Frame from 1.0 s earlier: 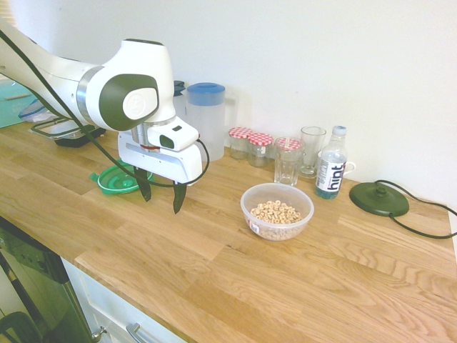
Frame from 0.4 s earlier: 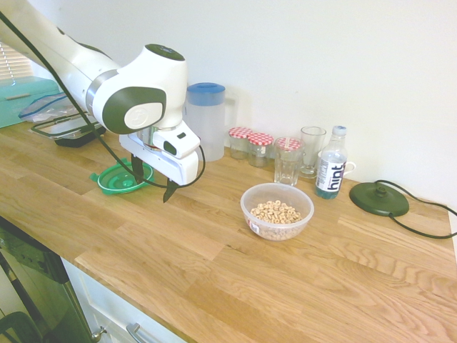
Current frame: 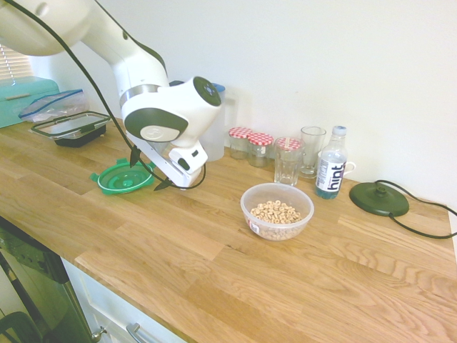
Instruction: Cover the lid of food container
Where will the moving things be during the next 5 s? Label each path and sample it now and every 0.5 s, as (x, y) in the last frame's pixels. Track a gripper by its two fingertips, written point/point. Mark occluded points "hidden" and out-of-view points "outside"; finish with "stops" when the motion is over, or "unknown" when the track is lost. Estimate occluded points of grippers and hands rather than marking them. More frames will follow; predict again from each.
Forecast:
green plastic lid with white handle: (124, 177) (124, 177) (124, 177) (124, 177) (124, 177) (120, 176) (115, 177) (113, 176) (120, 165) (158, 153) (226, 142)
gripper: (157, 189)/(137, 168) (154, 194)/(135, 172) (145, 189)/(129, 167) (141, 189)/(125, 166) (139, 191)/(124, 169) (135, 189)/(126, 177) (133, 188)/(130, 184) (135, 194)/(134, 193) (139, 176)/(138, 175) (172, 113)/(170, 113) (233, 71)/(231, 72)

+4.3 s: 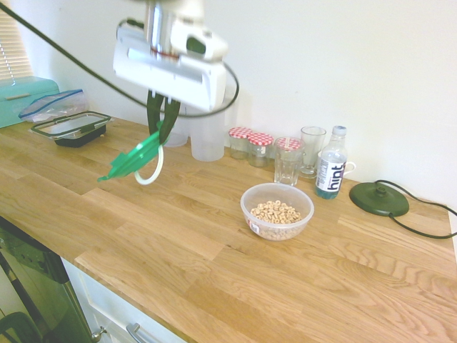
green plastic lid with white handle: (136, 157) (204, 146) (271, 134) (321, 131) (301, 161) (290, 176) (286, 183) (283, 187) (281, 190) (279, 192) (271, 194)
gripper: (161, 148)/(159, 147) (210, 85)/(208, 86) (280, 63)/(278, 65) (304, 92)/(303, 94) (276, 126)/(276, 128) (264, 145)/(264, 147) (260, 154)/(260, 156) (256, 161)/(256, 163) (258, 162)/(258, 164) (255, 165)/(255, 167) (244, 171)/(244, 180)

